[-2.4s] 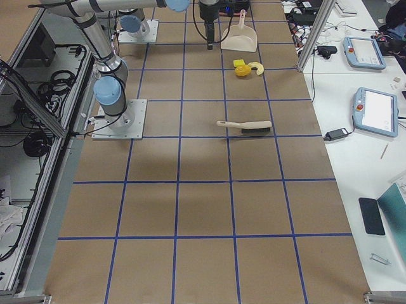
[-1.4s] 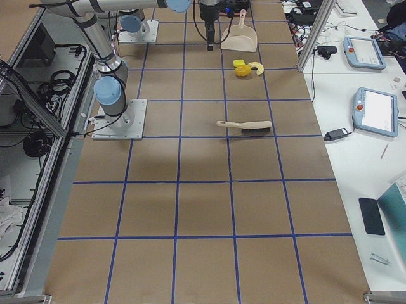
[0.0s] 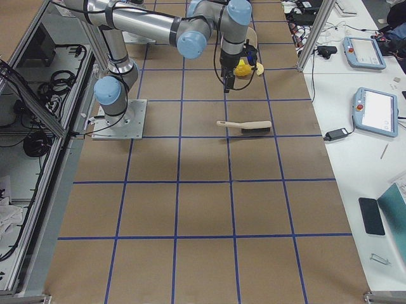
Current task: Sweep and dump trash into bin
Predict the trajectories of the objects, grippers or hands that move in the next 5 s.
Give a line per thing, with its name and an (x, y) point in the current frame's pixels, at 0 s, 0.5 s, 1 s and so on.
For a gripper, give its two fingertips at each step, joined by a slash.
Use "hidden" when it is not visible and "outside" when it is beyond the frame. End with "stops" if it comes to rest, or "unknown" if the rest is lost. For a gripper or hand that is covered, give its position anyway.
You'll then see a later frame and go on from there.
beige hand brush with black bristles: (249, 127) (249, 127) (249, 127) (249, 127) (249, 127) (249, 127) (249, 127) (250, 126) (251, 123) (252, 119) (253, 109)
robot's left gripper: (240, 4)/(227, 6) (244, 11)/(232, 14) (245, 17)/(232, 18) (244, 18)/(231, 18) (247, 15)/(234, 15) (249, 13)/(236, 14) (248, 16)/(235, 17) (246, 18)/(236, 18) (245, 18)/(237, 19) stops
robot's right gripper: (223, 76)/(226, 91) (231, 100)/(234, 116) (229, 112)/(232, 127) (228, 115)/(231, 130) (227, 117)/(229, 131) (226, 118)/(228, 132) (226, 119)/(228, 130) (226, 122)/(227, 130) (227, 124)/(227, 128) (229, 121)/(230, 125) (231, 108)/(231, 112)

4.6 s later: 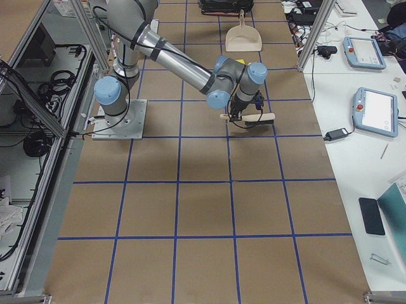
beige hand brush with black bristles: (252, 118) (253, 106) (253, 95) (252, 89) (250, 82) (249, 76) (249, 71) (248, 65) (247, 59) (245, 53) (244, 48)
yellow sponge piece: (239, 63) hidden hidden hidden hidden (239, 63) (238, 62) (237, 57) (235, 51) (233, 46) (232, 42)
orange-yellow lumpy toy food: hidden hidden hidden hidden hidden (243, 68) (243, 65) (242, 59) (241, 54) (239, 48) hidden
pale yellow curved toy food: hidden hidden (257, 67) (257, 67) (257, 67) (257, 67) (256, 65) (255, 61) (254, 55) (252, 49) hidden
robot's right gripper: (230, 118)/(231, 122) (231, 104)/(231, 108) (233, 89)/(233, 93) (231, 80)/(231, 84) (229, 75)/(228, 78) (229, 71)/(228, 74) (228, 66)/(227, 69) (228, 59)/(228, 62) (228, 52)/(227, 55) (226, 47)/(225, 50) (225, 40)/(224, 43)

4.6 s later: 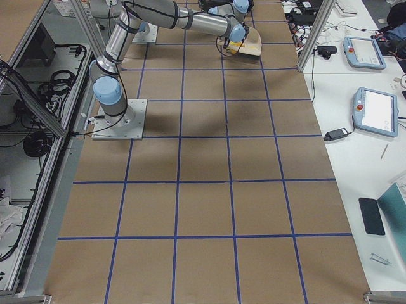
beige hand brush with black bristles: (245, 52) (244, 47) (244, 41) (246, 42) (253, 51) (259, 59) (259, 79) (258, 98) (256, 109) (253, 120) (252, 124)
beige dustpan: (243, 37) (243, 37) (243, 37) (243, 37) (244, 37) (244, 36) (245, 21) (246, 9) hidden hidden hidden
yellow sponge piece: (233, 44) (232, 42) (231, 39) (231, 38) (232, 38) (233, 37) (233, 22) (233, 11) hidden hidden hidden
orange-yellow lumpy toy food: (239, 46) hidden hidden hidden hidden hidden hidden (242, 12) hidden hidden hidden
pale yellow curved toy food: (252, 47) hidden hidden hidden hidden (253, 39) (253, 22) (254, 10) hidden hidden hidden
robot's left gripper: (244, 19)/(239, 19) (244, 19)/(239, 19) (244, 19)/(239, 19) (244, 19)/(239, 19) (244, 18)/(239, 18) (244, 16)/(240, 16) (244, 3)/(239, 3) outside outside outside outside
robot's right gripper: (226, 45)/(224, 48) (225, 38)/(224, 41) (223, 32)/(222, 36) (225, 31)/(224, 34) (230, 38)/(229, 41) (236, 51)/(235, 55) (239, 76)/(239, 79) (235, 97)/(235, 101) (232, 113)/(232, 117) (229, 120)/(230, 124) (229, 125)/(229, 129)

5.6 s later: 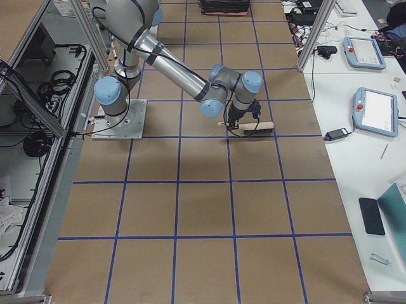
robot's right gripper: (228, 126)/(229, 130) (228, 125)/(229, 130) (230, 118)/(232, 133) (228, 105)/(229, 120) (223, 82)/(225, 97) (221, 63)/(224, 77) (220, 52)/(222, 65) (217, 47)/(220, 60) stops

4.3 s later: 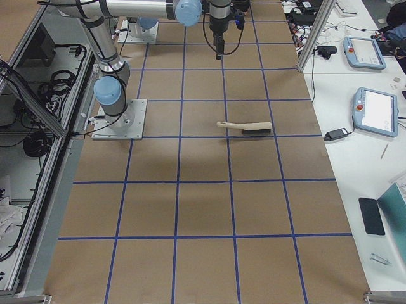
beige dustpan: hidden hidden hidden hidden hidden hidden (247, 14) (246, 24) (244, 34) stops
robot's left gripper: outside outside outside outside outside outside outside (245, 12)/(241, 12) (244, 16)/(239, 16) stops

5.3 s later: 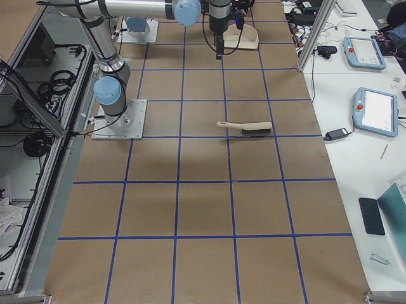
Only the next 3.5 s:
robot's left gripper: (246, 14)/(237, 14) (250, 5)/(237, 6) outside outside outside outside outside outside

